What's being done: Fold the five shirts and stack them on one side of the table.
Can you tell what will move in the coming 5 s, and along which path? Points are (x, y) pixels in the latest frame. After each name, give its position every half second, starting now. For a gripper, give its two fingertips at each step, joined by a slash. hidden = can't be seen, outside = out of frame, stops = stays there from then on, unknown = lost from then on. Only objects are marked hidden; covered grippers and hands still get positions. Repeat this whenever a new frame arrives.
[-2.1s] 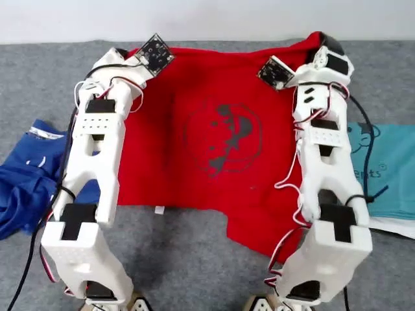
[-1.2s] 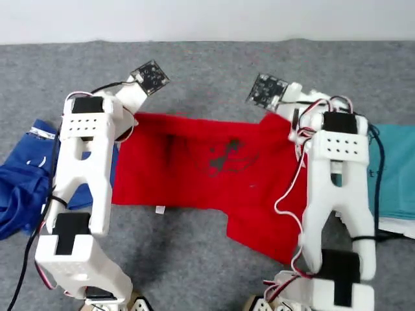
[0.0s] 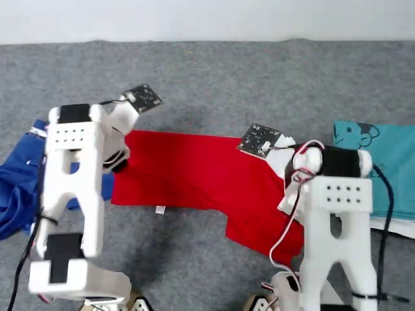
left gripper: (114, 170)/(119, 170) (115, 161)/(122, 160) (124, 153)/(133, 149) (130, 156)/(139, 152) (134, 160)/(143, 156) (133, 157)/(143, 154) (128, 149)/(137, 145) (127, 148)/(136, 143) (126, 148)/(136, 143) (154, 154)/(163, 153) (226, 207)/(232, 215)
right gripper: (290, 214)/(294, 213) (288, 202)/(297, 199) (286, 187)/(298, 182) (286, 177)/(299, 173) (297, 155)/(309, 152) (297, 146)/(307, 151) (277, 175)/(284, 187) (241, 212)/(250, 226) (240, 209)/(250, 221) (297, 194)/(310, 197) (385, 220)/(395, 227)

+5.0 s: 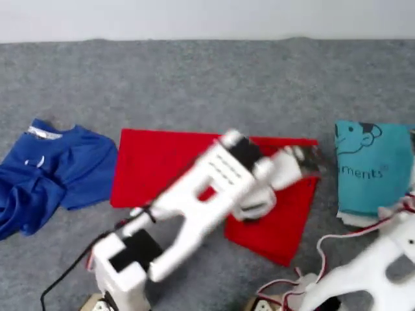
red t-shirt: (226, 179) (226, 179) (225, 179) (223, 176) (219, 172) stops
left gripper: (231, 211)/(237, 219) (254, 246)/(260, 255) (257, 243)/(261, 249) (271, 227)/(274, 232) (263, 199)/(266, 203) (248, 185)/(253, 188) (239, 174)/(245, 177) (230, 186)/(235, 190) (224, 190)/(230, 193) (166, 152)/(172, 151) (108, 167)/(113, 165)

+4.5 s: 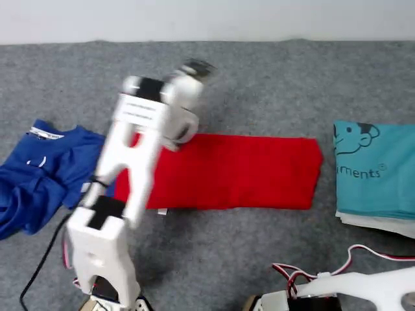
red t-shirt: (218, 171) (218, 171) (218, 171) (218, 171) (218, 171) (217, 171) (213, 170) (210, 170) (202, 168) (192, 165) (218, 163)
blue t-shirt: (50, 176) (44, 177) (39, 177) (35, 179) (31, 181) stops
left gripper: (166, 152)/(172, 151) (108, 167)/(113, 165) (49, 182)/(54, 179) (64, 177)/(74, 175) (98, 166)/(113, 166) (118, 160)/(136, 161) (120, 163)/(132, 164) (121, 166)/(129, 167) (124, 157)/(130, 157) (128, 139)/(133, 139) (184, 140)/(189, 141)

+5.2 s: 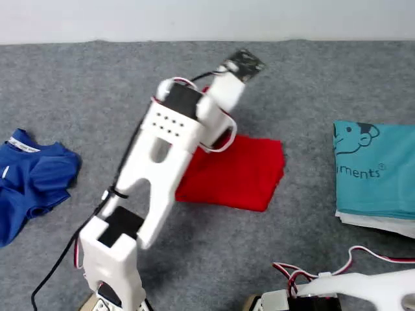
red t-shirt: (228, 162) (232, 165) (232, 167) (233, 170) (233, 170) (234, 172) (235, 174) (234, 175) (235, 180) stops
left gripper: (206, 141)/(211, 142) (243, 160)/(248, 163) (218, 149)/(224, 150) (193, 137)/(201, 137) (198, 161)/(205, 160) (204, 184)/(210, 185) (206, 197)/(212, 200) (210, 189)/(216, 191) (239, 223)/(244, 227) (212, 194)/(218, 197) (140, 175)/(147, 174)
right gripper: outside outside outside outside outside outside outside outside outside (383, 242)/(391, 250) (335, 215)/(346, 219)

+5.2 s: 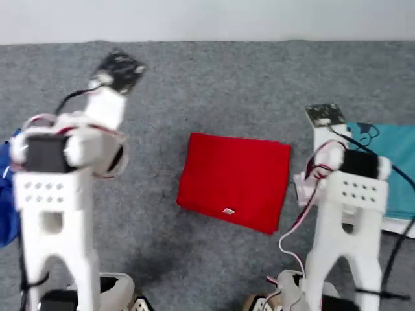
red t-shirt: (235, 180) (235, 180) (235, 179) (235, 171) (235, 168) (235, 169) (236, 169) (237, 164) (236, 151) (235, 141) (236, 139)
left gripper: (104, 174)/(111, 172) (64, 184)/(71, 181) (67, 185)/(75, 182) stops
right gripper: (303, 198)/(316, 198) (282, 168)/(296, 166) (270, 152)/(281, 150) (268, 138)/(276, 137) (262, 136)/(274, 134) (253, 152)/(260, 158) (250, 160)/(255, 171) (255, 152)/(259, 162) (254, 137)/(259, 141) (252, 124)/(260, 125) (244, 121)/(267, 123)

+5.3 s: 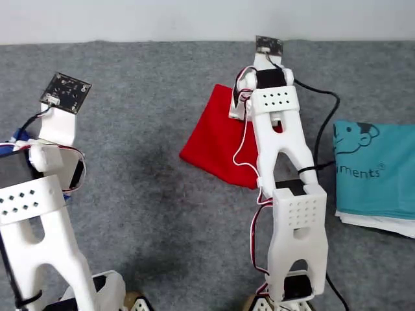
red t-shirt: (237, 138) (237, 138) (243, 141) (291, 134) (347, 132) (376, 147) (381, 164) (383, 167) stops
left gripper: (68, 187)/(75, 184) (68, 187)/(75, 184) (69, 189)/(76, 186) (69, 189)/(77, 187) (69, 189)/(77, 187) (69, 189)/(77, 187) (69, 189)/(77, 187) (67, 193)/(75, 190) (65, 199)/(72, 197) (65, 206)/(72, 204) (61, 209)/(68, 207)
right gripper: (239, 119)/(271, 122) (235, 136)/(261, 139) (248, 140)/(258, 141) (290, 130)/(296, 131) (346, 132)/(351, 133) (388, 147)/(394, 149) outside outside (402, 165)/(412, 173) (380, 162)/(397, 169) (360, 190)/(376, 198)

